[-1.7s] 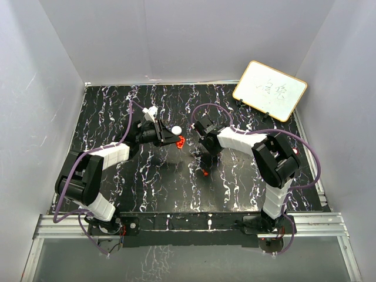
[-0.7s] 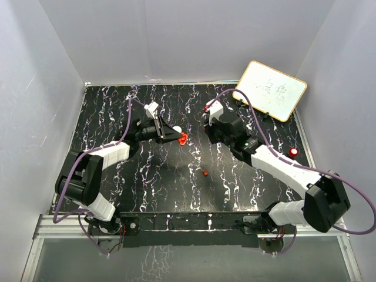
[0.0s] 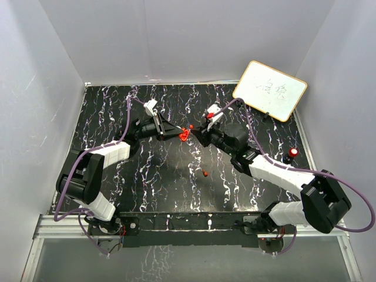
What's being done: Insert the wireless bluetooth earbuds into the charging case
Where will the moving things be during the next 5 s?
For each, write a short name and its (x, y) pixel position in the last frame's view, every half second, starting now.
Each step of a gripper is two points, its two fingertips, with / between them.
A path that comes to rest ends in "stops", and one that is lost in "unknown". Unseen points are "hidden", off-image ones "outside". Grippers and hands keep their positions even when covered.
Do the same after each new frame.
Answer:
red earbud: (191, 127) (189, 128) (187, 130) (185, 130) (184, 130) (185, 130) (186, 132) (186, 133) (185, 134) stops
robot's right gripper: (191, 130)/(191, 129) (184, 132)/(185, 131) (185, 132)/(186, 131) (185, 133)/(186, 132) (185, 132)/(186, 132) (184, 133)/(186, 131) (189, 132)/(192, 130) (195, 138)/(198, 136) (205, 164)/(209, 162) (210, 172)/(215, 170) (208, 173)/(212, 171)

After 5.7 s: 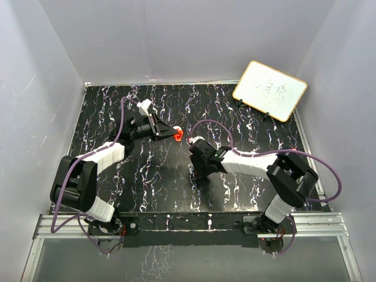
red earbud: hidden hidden hidden hidden hidden hidden (197, 161) (195, 142) (189, 140) (186, 139) (185, 140)
robot's right gripper: (199, 174)/(203, 172) (198, 173)/(202, 171) (198, 173)/(201, 172) (198, 173)/(201, 172) (198, 174)/(201, 173) (198, 174)/(200, 173) (198, 163)/(199, 162) (194, 143)/(195, 142) (188, 139)/(189, 138) (186, 141)/(187, 140) (185, 140)/(185, 139)

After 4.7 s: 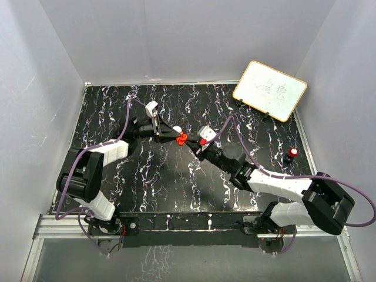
robot's right gripper: (185, 141)/(186, 140) (185, 139)/(185, 138) (186, 141)/(186, 140) (185, 142)/(186, 140) (185, 141)/(186, 140) (186, 141)/(187, 140) (186, 139)/(186, 138) (186, 139)/(187, 138) (187, 139)/(188, 136) (194, 139)/(200, 133) (191, 134)/(204, 128)

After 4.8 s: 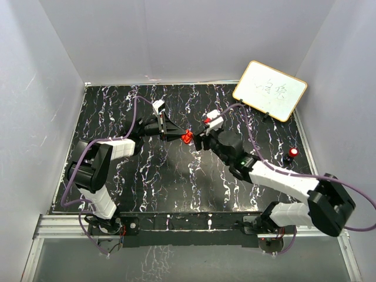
red charging case: (187, 137) (187, 136) (187, 136) (188, 131) (189, 128) (188, 129) (187, 130) (185, 128) (183, 127) stops
red earbud: (189, 135) (189, 134) (190, 133) (190, 129) (191, 126) (190, 127) (189, 128) (187, 126) (185, 125) (184, 123) (184, 122)
red earbud: (187, 139) (188, 139) (188, 138) (189, 134) (189, 131) (189, 132) (187, 133) (186, 131) (183, 130) stops
robot's left gripper: (187, 135)/(187, 133) (186, 136)/(186, 134) (187, 134)/(187, 132) (187, 126)/(187, 124) (188, 126)/(187, 124) (187, 129)/(187, 128) (185, 131)/(186, 130) (184, 126)/(185, 125) (180, 127)/(181, 125) (180, 124)/(180, 122) (180, 123)/(180, 121)
robot's right gripper: (192, 134)/(204, 127) (193, 136)/(206, 130) (196, 135)/(211, 130) (196, 141)/(209, 137) (191, 135)/(203, 132) (191, 135)/(204, 132) (197, 134)/(209, 132) (195, 139)/(208, 138) (192, 134)/(204, 135) (190, 134)/(201, 136) (189, 136)/(200, 137)

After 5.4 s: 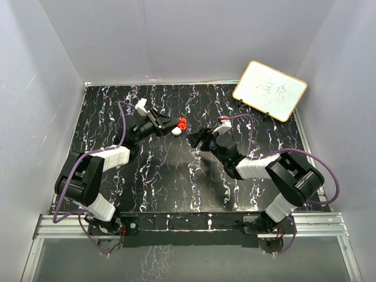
red charging case: (182, 123) (182, 124) (181, 126) (181, 128) (181, 130) (182, 129) (182, 129) (185, 133) (192, 140) (198, 142) (202, 144)
robot's left gripper: (180, 122)/(180, 120) (180, 122)/(180, 120) (180, 122)/(180, 120) (179, 128)/(179, 125) (179, 129)/(179, 126) (179, 130)/(180, 127) (179, 131)/(179, 129) (180, 134)/(180, 132) (189, 141)/(191, 139) (198, 143)/(199, 141) (200, 144)/(202, 142)
robot's right gripper: (188, 135)/(199, 136) (180, 145)/(194, 138) (172, 145)/(189, 136) (173, 138)/(191, 130) (175, 133)/(193, 125) (180, 129)/(198, 122) (189, 122)/(208, 115) (202, 118)/(223, 114) (215, 106)/(238, 107) (221, 109)/(243, 110) (224, 109)/(246, 111)

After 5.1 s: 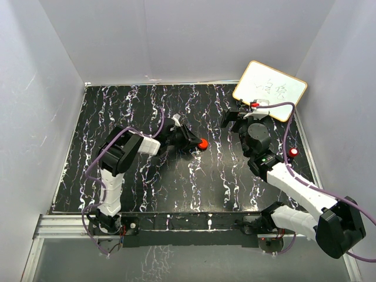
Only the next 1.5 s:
robot's left gripper: (199, 144)/(202, 142) (189, 140)/(199, 134) (143, 128)/(158, 121) (134, 132)/(150, 125)
robot's right gripper: (224, 109)/(246, 111) (230, 114)/(251, 119) (238, 117)/(257, 126) (242, 119)/(259, 129)

